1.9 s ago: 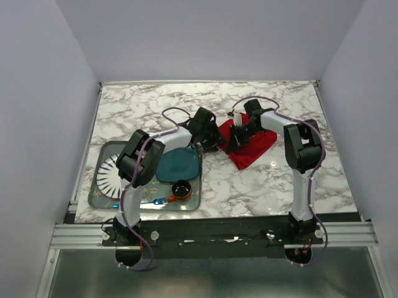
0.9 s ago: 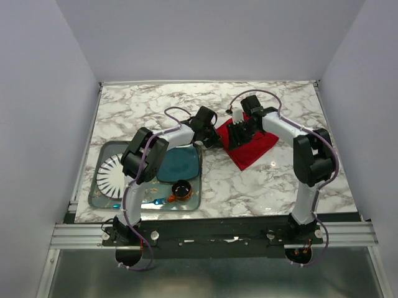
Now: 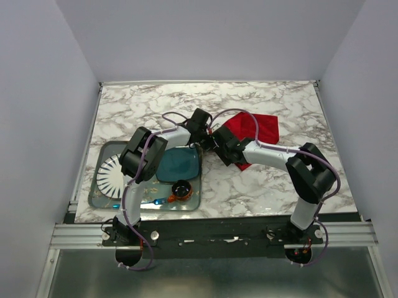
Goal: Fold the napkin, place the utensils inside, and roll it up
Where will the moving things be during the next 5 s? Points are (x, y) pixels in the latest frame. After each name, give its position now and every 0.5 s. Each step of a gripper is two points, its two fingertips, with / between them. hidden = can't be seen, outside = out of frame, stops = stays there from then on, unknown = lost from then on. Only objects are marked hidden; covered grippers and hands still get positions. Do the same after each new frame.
robot's left gripper: (222, 147)/(222, 147) (221, 146)/(221, 146) (220, 145)/(220, 145) (217, 142)/(223, 138) (218, 143)/(228, 139) (220, 145)/(231, 140) (225, 142)/(234, 137) (227, 140)/(230, 137) (225, 142)/(225, 142) (221, 147)/(221, 147) (220, 148)/(220, 148)
robot's right gripper: (228, 158)/(235, 152) (226, 154)/(231, 150) (228, 153)/(228, 153) (228, 153)/(228, 153) (231, 150)/(231, 150) (236, 149)/(236, 149) (237, 149)/(237, 149) (238, 148)/(238, 148) (235, 153)/(239, 152) (223, 157)/(237, 148) (225, 158)/(237, 149)

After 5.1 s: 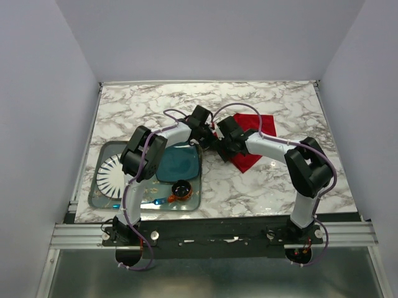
red cloth napkin: (247, 138) (246, 140) (245, 141) (246, 143) (248, 143) (249, 144) (250, 144) (252, 144) stops
robot's left gripper: (220, 148)/(220, 148) (219, 147)/(219, 147) (218, 145)/(223, 141) (215, 141)/(225, 138) (224, 147)/(224, 147) (227, 149)/(227, 149) (229, 149)/(229, 149) (233, 148)/(233, 148) stops
robot's right gripper: (225, 156)/(235, 148) (227, 154)/(229, 152) (228, 154)/(228, 154) (229, 154)/(229, 154) (232, 155)/(232, 155) (232, 155)/(232, 155) (232, 155)/(232, 155) (234, 154)/(234, 154) (235, 148)/(245, 147) (239, 167)/(250, 163) (245, 168)/(250, 166)

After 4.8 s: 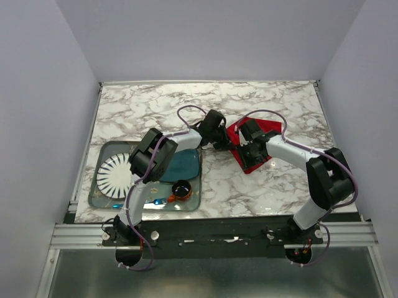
robot's left gripper: (234, 148)/(234, 148) (234, 148)/(234, 148) (234, 148)/(234, 148) (234, 148)/(234, 148) (235, 148)/(235, 148) (235, 148)/(235, 148) (235, 148)/(235, 148) (234, 147)/(234, 147) (224, 140)/(225, 140) (218, 144)/(218, 144) (221, 140)/(221, 140)
robot's right gripper: (244, 168)/(249, 166) (249, 167)/(250, 166) (247, 165)/(252, 163) (248, 164)/(251, 163) (249, 163)/(255, 161) (240, 152)/(240, 152) stops

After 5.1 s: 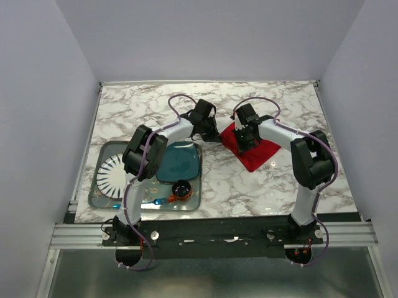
robot's left gripper: (221, 140)/(221, 140) (226, 137)/(226, 137) (230, 135)/(230, 135) (229, 137)/(230, 137) (233, 136)/(233, 136) (222, 140)/(222, 140) (220, 140)/(222, 139) (227, 133)/(228, 133) (230, 133)/(231, 132) (227, 129)/(227, 129) (233, 140)/(233, 140)

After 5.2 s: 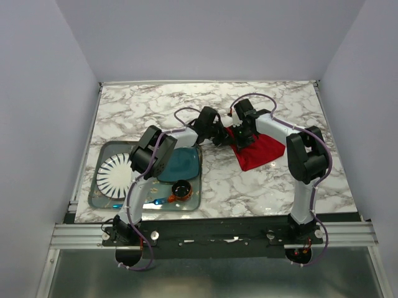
red cloth napkin: (256, 143) (255, 143) (250, 137) (251, 137) (251, 138) (249, 141) (246, 144) (248, 148) (250, 150) (251, 151) (252, 152)
robot's left gripper: (235, 141)/(235, 141) (234, 143)/(234, 143) (231, 145)/(231, 145) (231, 145)/(231, 145) (231, 145)/(231, 145) (229, 144)/(229, 144) (215, 134)/(223, 129) (217, 155)/(227, 150) (220, 154)/(226, 149) (224, 151)/(224, 151) (225, 150)/(225, 150)
robot's right gripper: (238, 150)/(238, 150) (238, 150)/(239, 150) (237, 156)/(247, 151) (228, 157)/(237, 147) (230, 155)/(236, 148) (231, 153)/(231, 153) (227, 157)/(227, 157) (228, 160)/(228, 160) (228, 160)/(228, 160) (229, 159)/(229, 159) (230, 152)/(236, 152)

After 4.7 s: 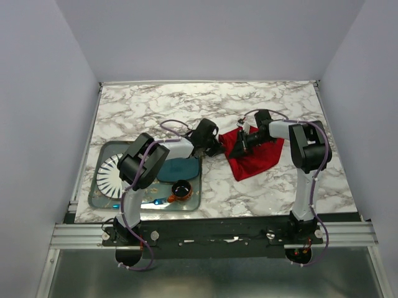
red cloth napkin: (252, 152) (252, 152) (252, 152) (248, 150) (244, 148) (243, 148) (245, 147) (246, 146) (247, 145) (247, 142) (247, 140)
robot's left gripper: (225, 150)/(225, 150) (225, 150)/(225, 150) (225, 150)/(225, 150) (222, 150)/(222, 150) (217, 148)/(217, 148) (207, 152)/(222, 145) (215, 149)/(226, 144) (222, 143)/(222, 142) (228, 135)/(228, 135) (222, 131)/(231, 129) (227, 144)/(229, 143)
robot's right gripper: (229, 157)/(230, 158) (227, 155)/(236, 153) (225, 163)/(234, 159) (224, 160)/(227, 159) (222, 158)/(222, 158) (221, 159)/(221, 159) (226, 157)/(226, 157) (231, 156)/(231, 156) (232, 155)/(232, 155) (233, 151)/(233, 151) (233, 150)/(233, 150)

